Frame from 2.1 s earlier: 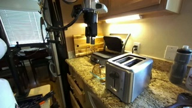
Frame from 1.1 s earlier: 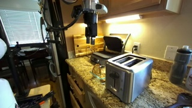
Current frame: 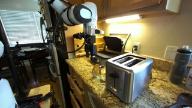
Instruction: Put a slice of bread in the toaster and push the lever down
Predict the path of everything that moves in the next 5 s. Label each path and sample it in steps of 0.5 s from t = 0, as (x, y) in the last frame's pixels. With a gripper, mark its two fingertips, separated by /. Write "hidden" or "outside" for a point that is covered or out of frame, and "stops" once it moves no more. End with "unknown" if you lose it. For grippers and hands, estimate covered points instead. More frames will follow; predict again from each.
slice of bread: (97, 70) (97, 70) (97, 70) (97, 70) (97, 70) (97, 70) (98, 68) (99, 65) (101, 62) (106, 57) (113, 52)
gripper: (93, 60)/(88, 57) (93, 60)/(88, 57) (94, 61)/(89, 58) (97, 63)/(92, 60) (99, 67)/(93, 63) (99, 68)/(97, 66) (100, 67)/(99, 67) (100, 66)/(99, 65) (103, 59)/(102, 59) (108, 50)/(107, 49) (115, 46)/(114, 46)

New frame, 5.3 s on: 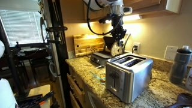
slice of bread: (116, 49) (122, 50) (125, 52) (124, 58) (124, 65) stops
gripper: (120, 45)/(119, 45) (128, 45)/(126, 45) (129, 48)/(128, 48) (127, 51)/(125, 50) (128, 51)/(121, 50) (129, 51)/(118, 49) (127, 43)/(115, 43) (126, 41)/(114, 41) (126, 41)/(115, 41) (129, 38)/(116, 38) (124, 39)/(111, 39)

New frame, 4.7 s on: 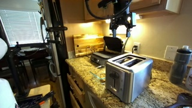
gripper: (128, 38)/(115, 38) (122, 41)/(110, 40) (119, 50)/(107, 48) (118, 53)/(107, 50) (118, 53)/(107, 50) (116, 57)/(106, 53) (115, 66)/(105, 60) (113, 70)/(107, 66) (110, 71)/(108, 70) (109, 75)/(109, 74) (112, 77)/(112, 77)

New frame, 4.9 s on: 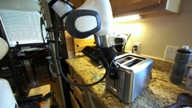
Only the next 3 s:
black toaster lever: (114, 77) (114, 81) (113, 84) stops
gripper: (112, 77)/(111, 77) (112, 81)/(112, 80) (112, 84)/(112, 84) (112, 84)/(111, 83) (110, 77)/(109, 77) (110, 65)/(105, 62) (114, 59)/(103, 55)

